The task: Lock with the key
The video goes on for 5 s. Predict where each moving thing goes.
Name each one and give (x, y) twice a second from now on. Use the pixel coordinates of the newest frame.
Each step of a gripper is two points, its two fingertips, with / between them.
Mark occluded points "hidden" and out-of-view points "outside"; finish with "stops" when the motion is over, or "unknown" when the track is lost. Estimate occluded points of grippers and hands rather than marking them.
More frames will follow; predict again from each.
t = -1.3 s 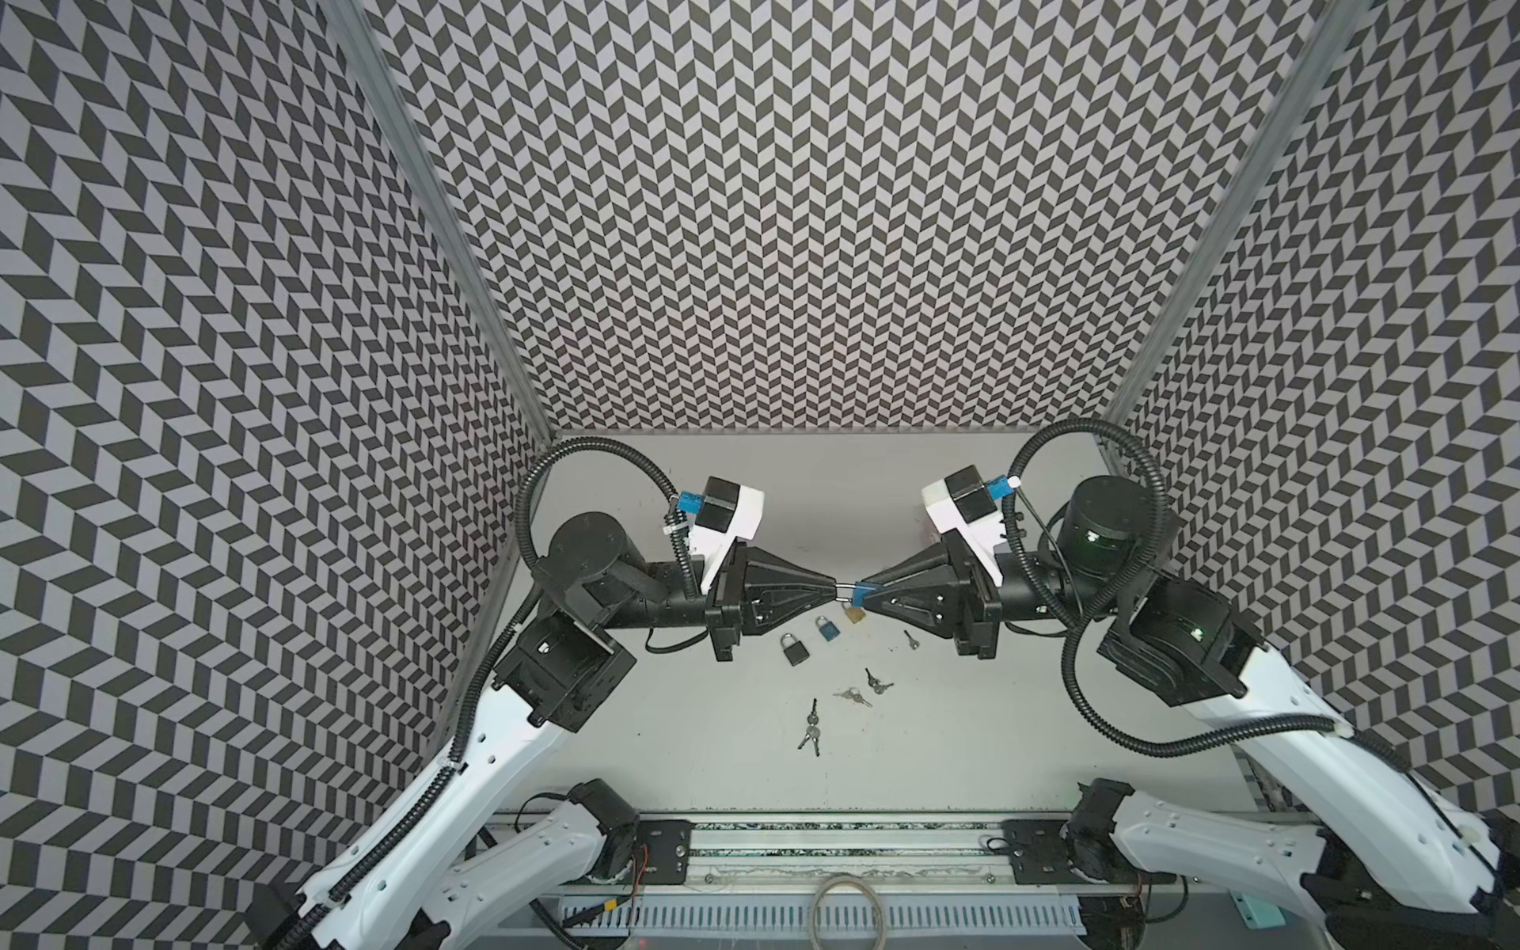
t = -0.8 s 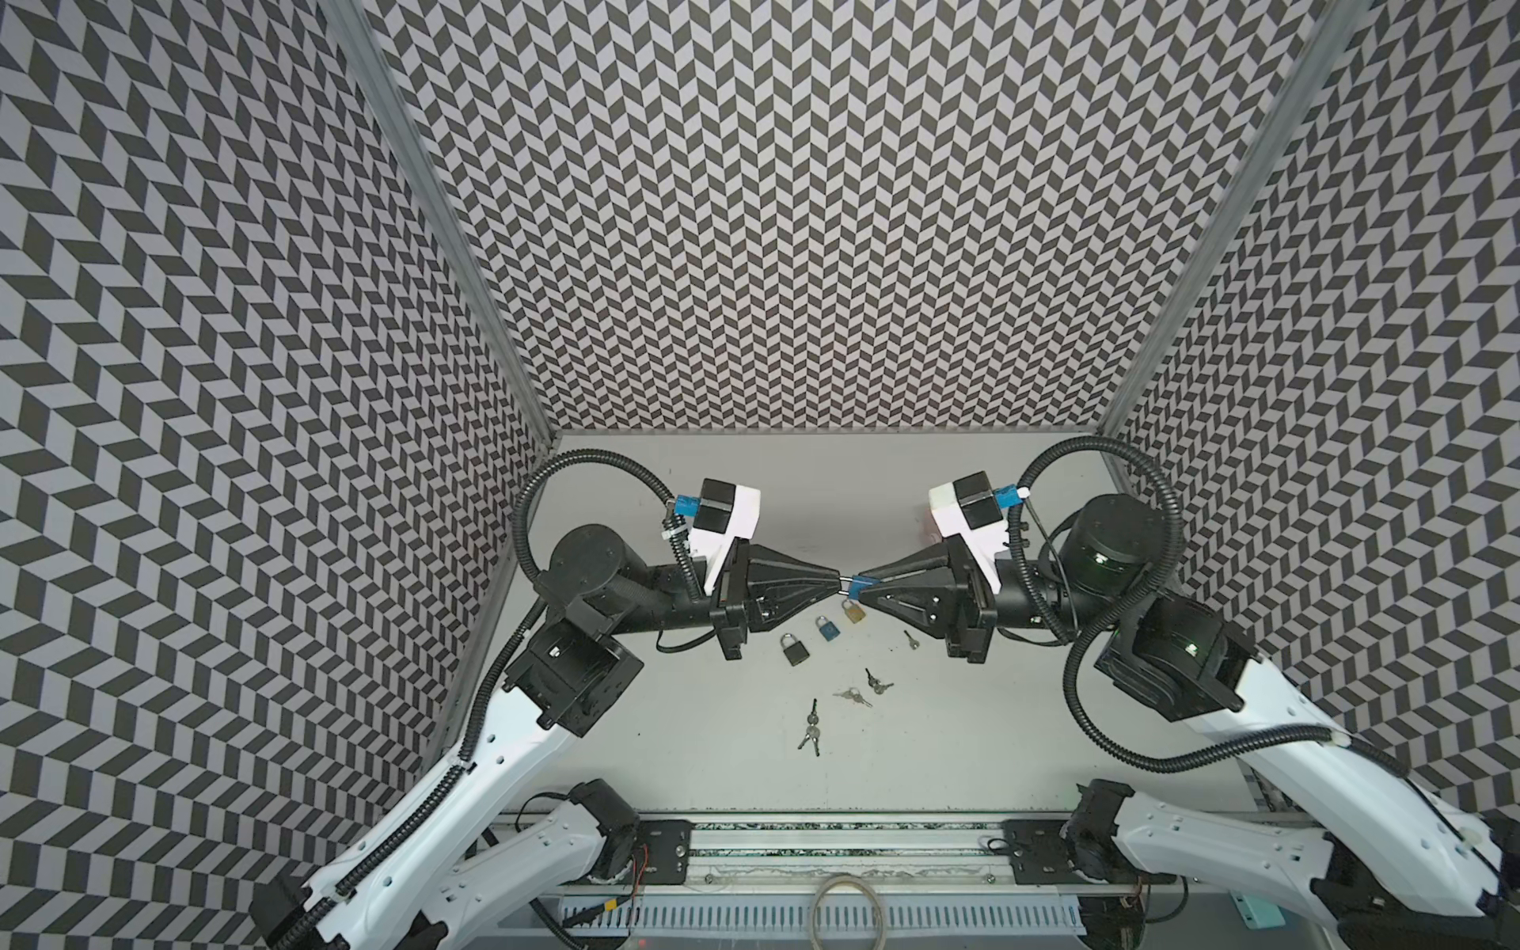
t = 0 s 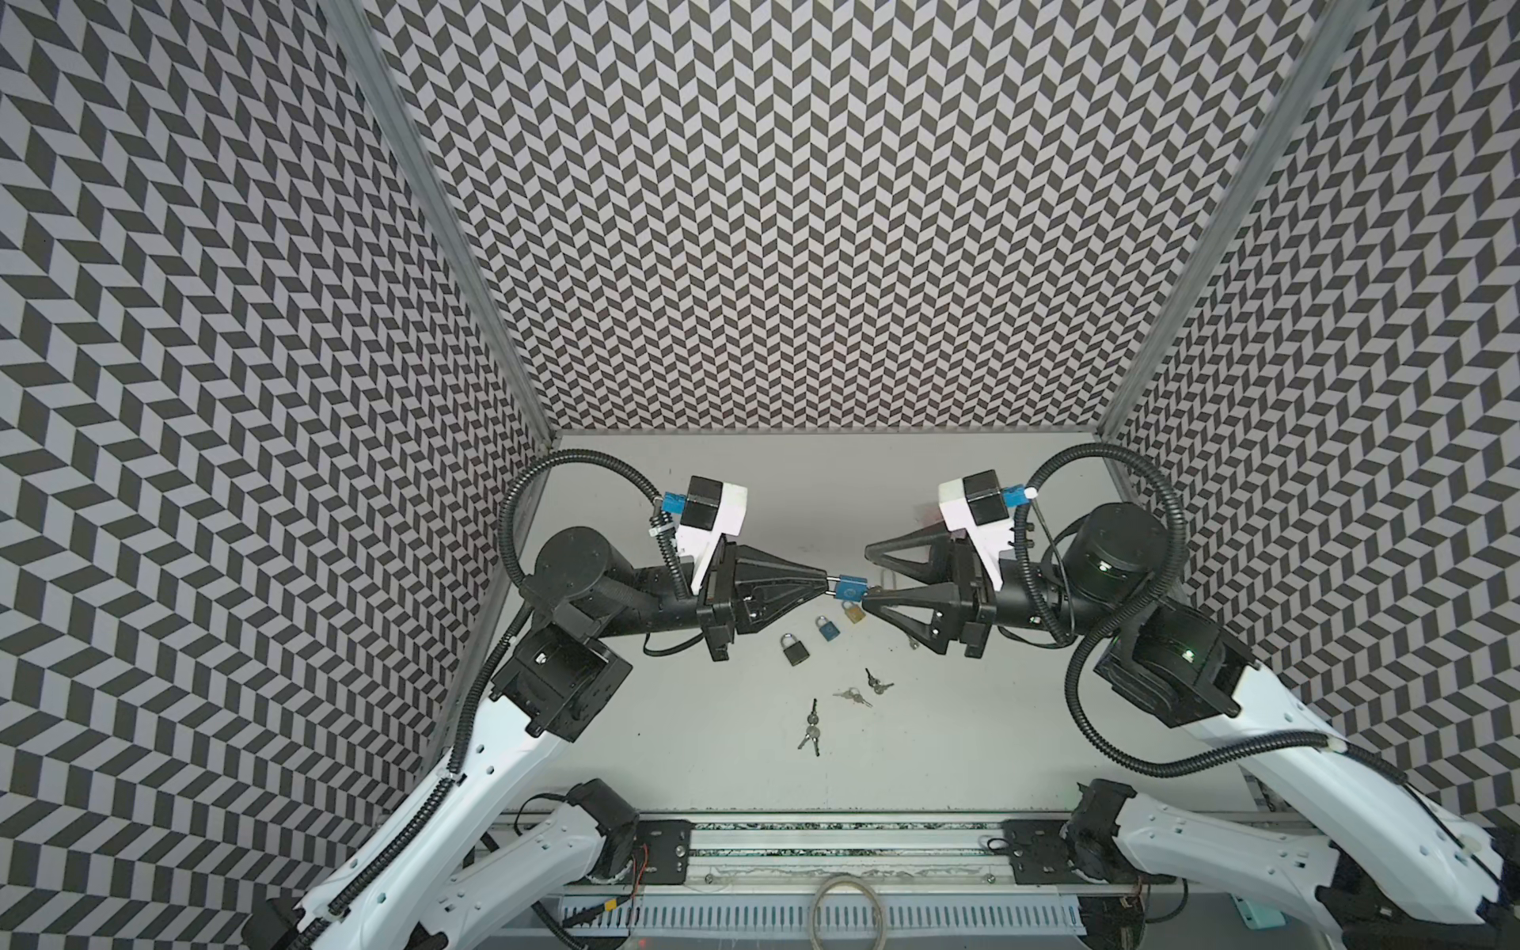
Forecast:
blue padlock: (846, 587) (829, 574) (813, 561) (803, 555) (812, 570) (810, 568) (767, 553) (723, 537) (727, 584) (743, 646) (754, 664)
small silver key with ring: (874, 594) (857, 579) (839, 564) (829, 558) (838, 575) hidden hidden hidden hidden (774, 748) (774, 748)
left gripper: (829, 575)/(829, 589) (812, 563)/(812, 577) (796, 552)/(796, 565) (787, 547)/(787, 559) (798, 560)/(798, 572) (796, 558)/(796, 570) (756, 545)/(756, 557) (716, 532)/(716, 544) (721, 578)/(720, 590) (738, 639)/(735, 651) (749, 656)/(745, 668)
right gripper: (864, 551)/(862, 603) (871, 557)/(870, 595) (878, 563)/(878, 586) (873, 562)/(872, 582) (834, 541)/(826, 591) (834, 560)/(834, 572) (820, 618)/(822, 629) (806, 675)/(810, 685) (799, 689)/(810, 705) (794, 693)/(814, 717) (845, 645)/(864, 682)

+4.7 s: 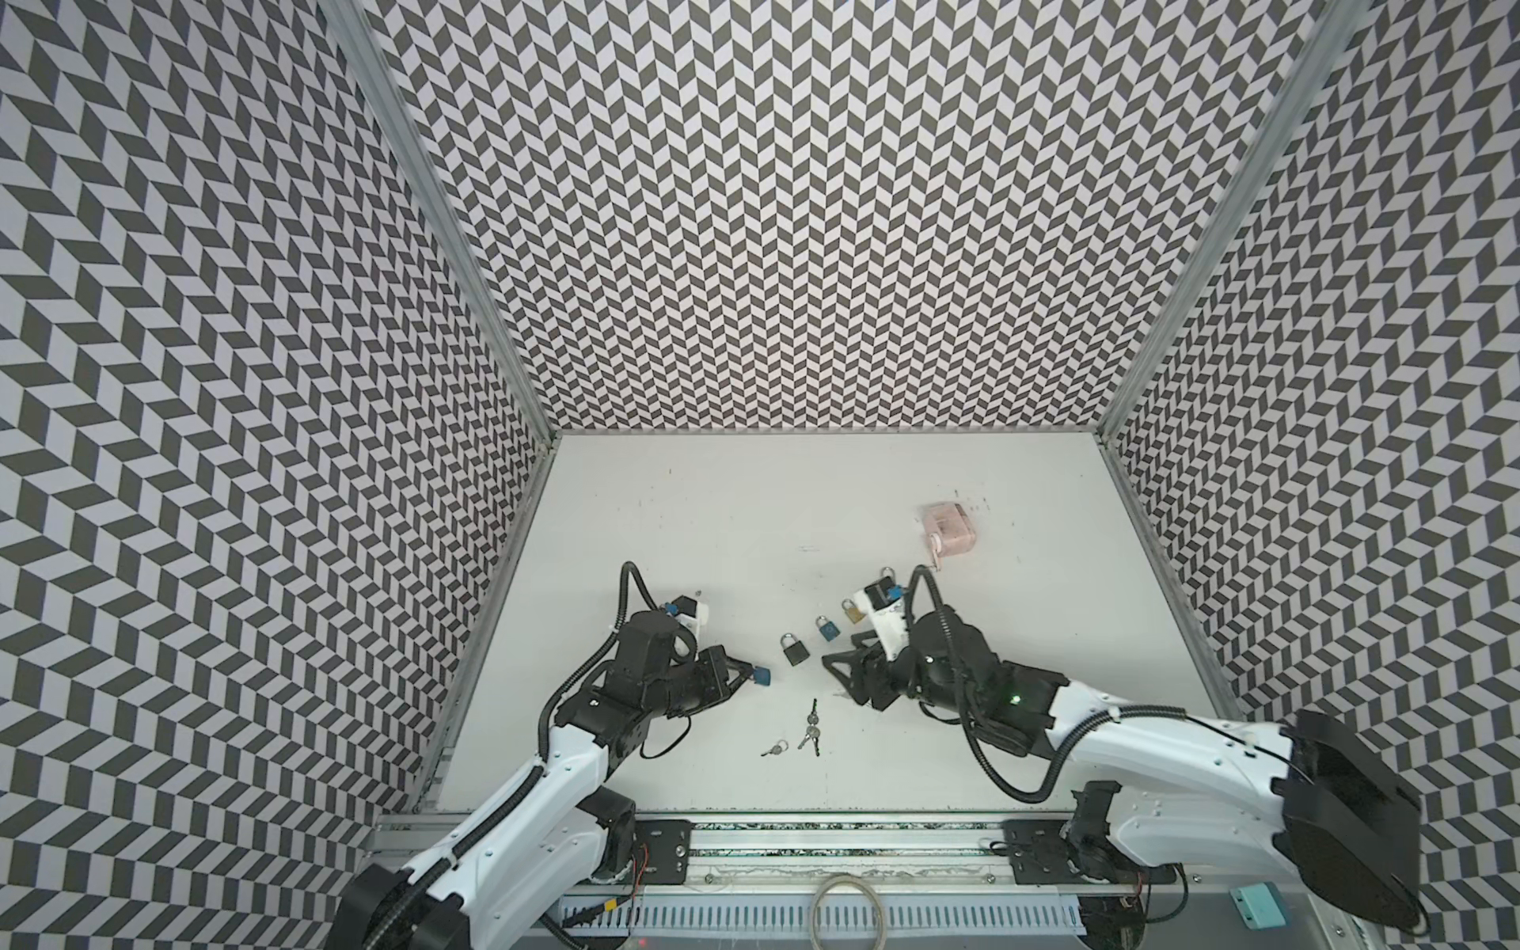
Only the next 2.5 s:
left gripper: (753, 665)/(748, 677) (747, 656)/(742, 668) (730, 654)/(729, 671) (660, 586)/(680, 630) (657, 565)/(672, 615) (660, 544)/(674, 596)
right gripper: (822, 658)/(843, 689) (858, 635)/(877, 674) (900, 604)/(915, 649) (1009, 572)/(990, 615) (1019, 548)/(1003, 597) (1013, 536)/(1000, 586)

